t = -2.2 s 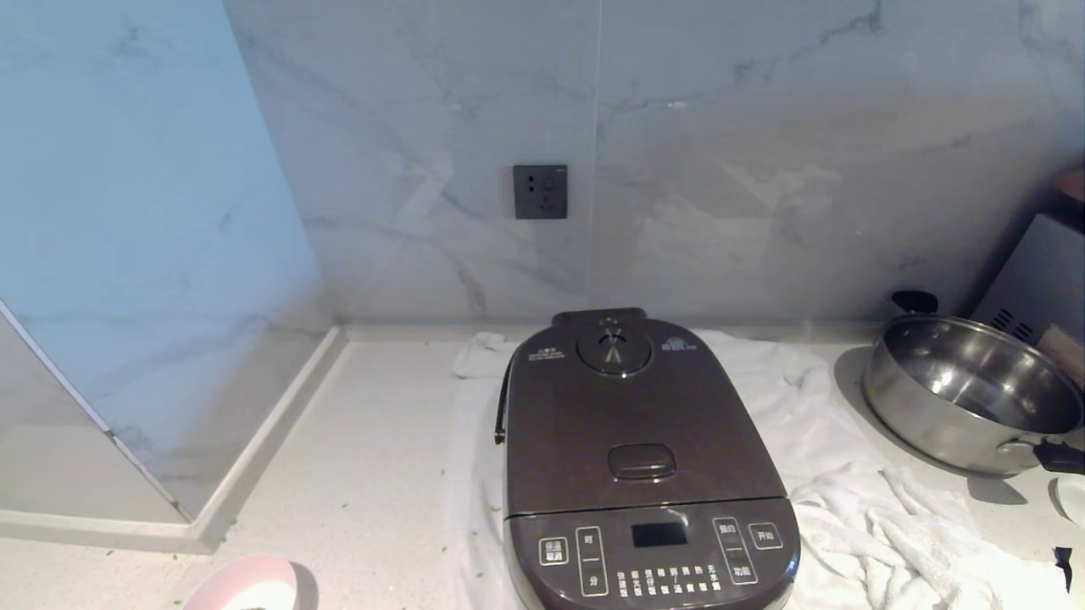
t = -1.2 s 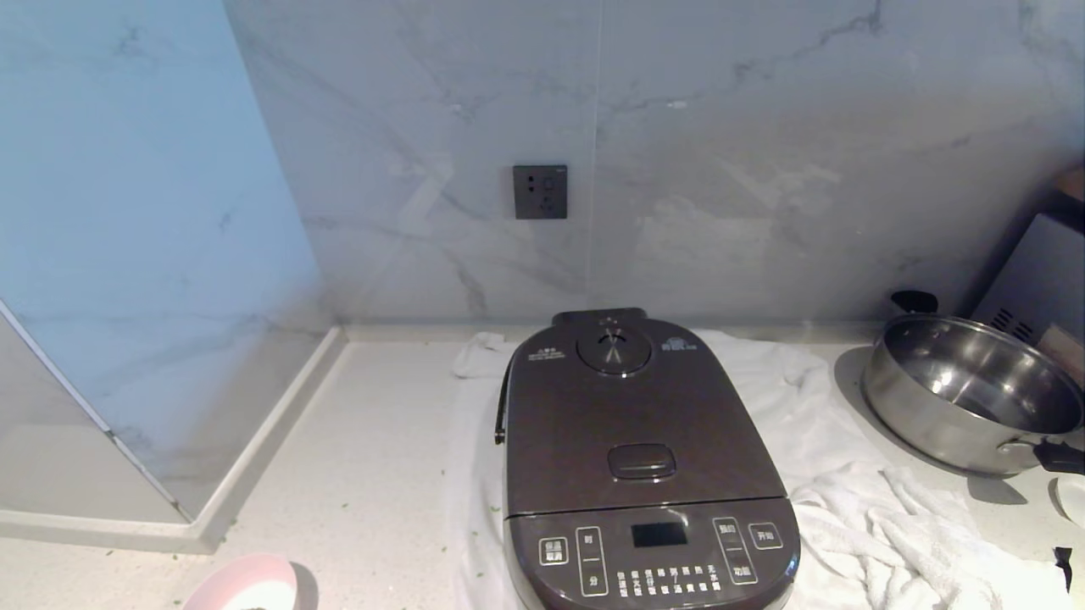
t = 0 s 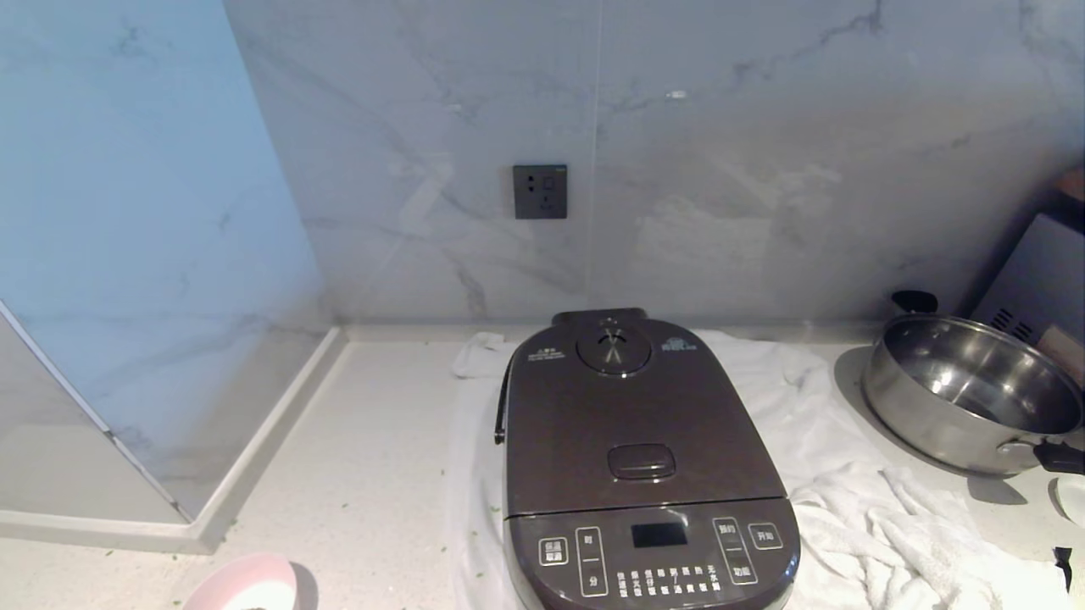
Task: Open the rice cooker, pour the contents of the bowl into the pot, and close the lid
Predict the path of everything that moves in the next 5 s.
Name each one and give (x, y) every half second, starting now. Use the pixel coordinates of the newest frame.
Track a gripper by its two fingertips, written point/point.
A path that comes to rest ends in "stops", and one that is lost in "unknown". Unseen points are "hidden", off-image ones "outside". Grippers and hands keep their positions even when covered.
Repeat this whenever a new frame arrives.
dark brown rice cooker lid: (632, 417) (632, 417) (632, 417) (632, 417) (632, 417) (632, 417) (632, 417) (632, 417) (632, 417) (632, 400) (632, 352)
robot's right gripper: outside outside (950, 411)/(951, 411) (798, 436)/(799, 435) (700, 459)/(702, 459) (664, 460)/(665, 459) (651, 468)/(653, 468) (645, 470)/(646, 469) (648, 474)/(649, 474) (658, 426)/(660, 425) (678, 353)/(680, 352)

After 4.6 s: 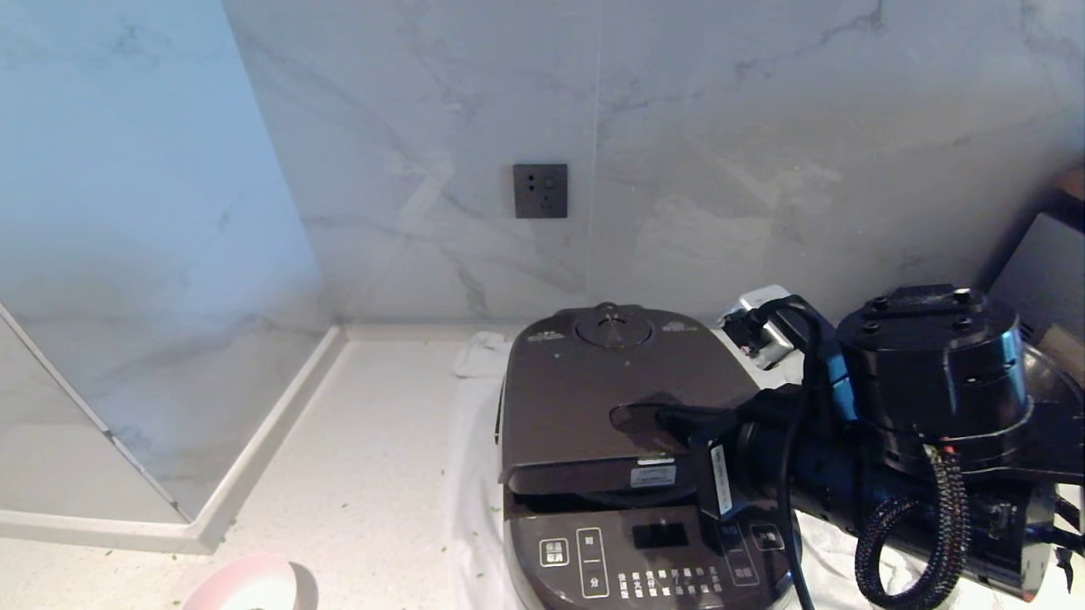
dark brown rice cooker lid: (632, 396) (632, 341) (632, 285) (632, 262) stops
robot's right gripper: (661, 419)/(663, 419) (683, 343)/(685, 342) (726, 231)/(728, 231) (860, 167)/(863, 166) outside outside outside outside outside outside outside

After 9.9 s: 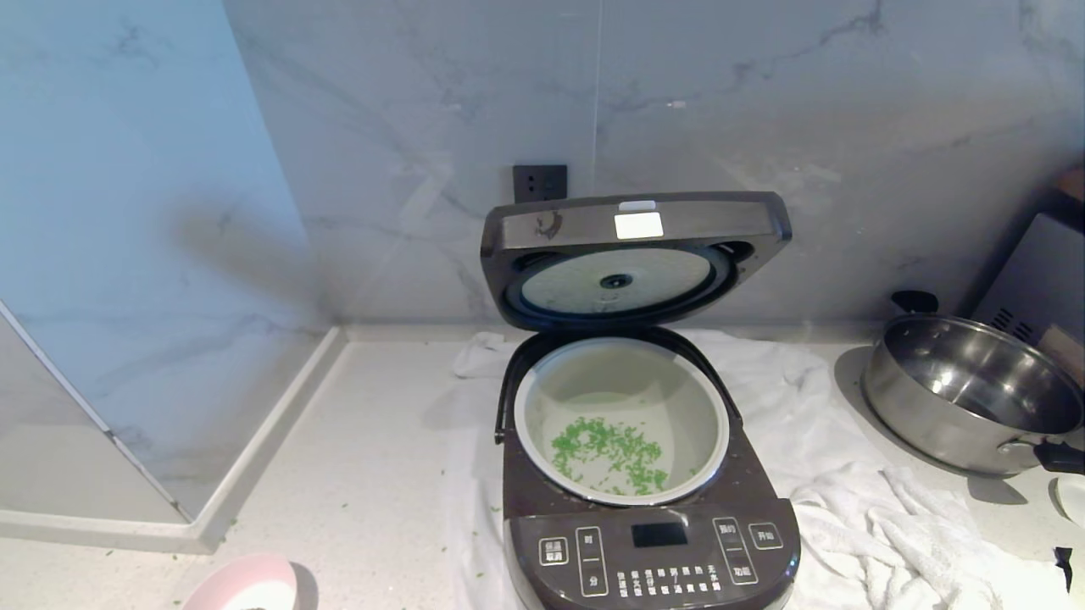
dark brown rice cooker lid: (632, 261) (632, 258) (632, 255) (611, 225) (603, 212) (641, 208) (813, 223) (1006, 255) (1072, 279) (1063, 283) (1062, 289)
chrome faucet handle: hidden hidden hidden hidden hidden hidden hidden (131, 417) (214, 384) (203, 381) (194, 383)

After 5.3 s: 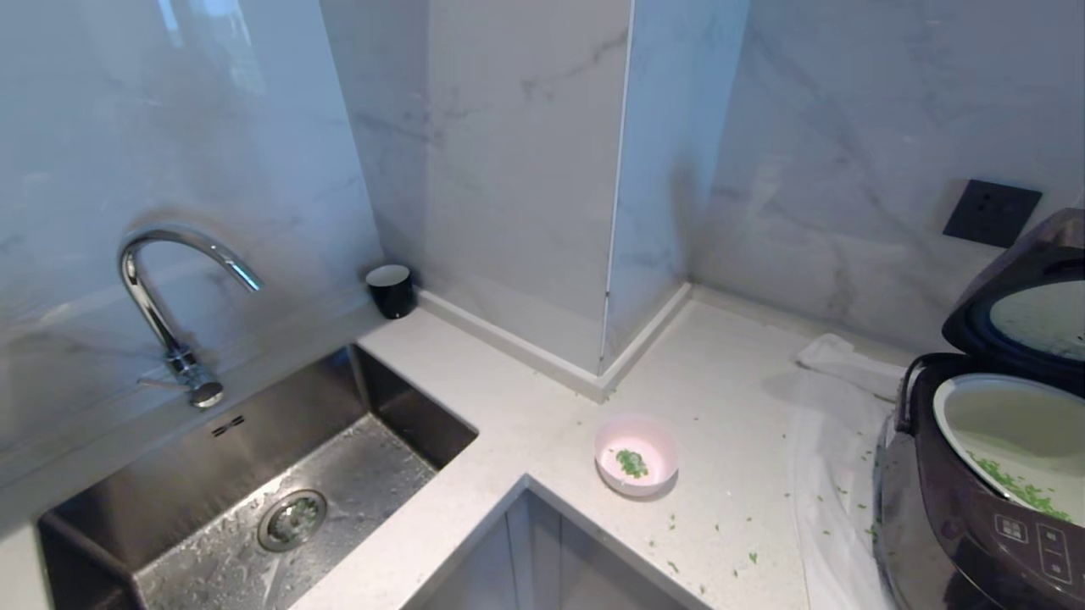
dark brown rice cooker lid: (1068, 297) (1068, 336) stops
chrome faucet handle: (190, 388) (168, 413) stops
robot's left gripper: outside outside outside outside (14, 542)/(18, 541) (89, 489)/(93, 487) (119, 458)/(123, 455) (92, 471)/(138, 443) (80, 445)/(150, 398) (86, 451)/(159, 399) (73, 449)/(149, 395)

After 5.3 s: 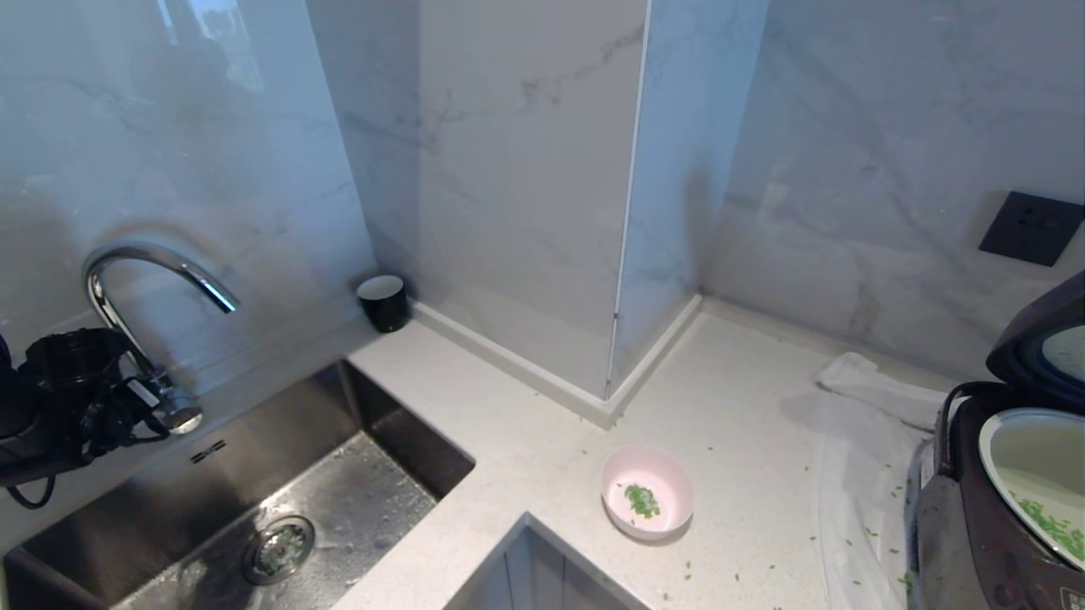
robot's left gripper: (77, 444)/(145, 396) (104, 421)/(108, 419) (104, 423)/(108, 420) (106, 431)/(118, 423) (85, 442)/(137, 405) (67, 445)/(136, 396) (47, 459)/(127, 402) (70, 488)/(158, 425) (185, 465)/(212, 449) (318, 407)/(321, 406) (440, 353)/(443, 353)

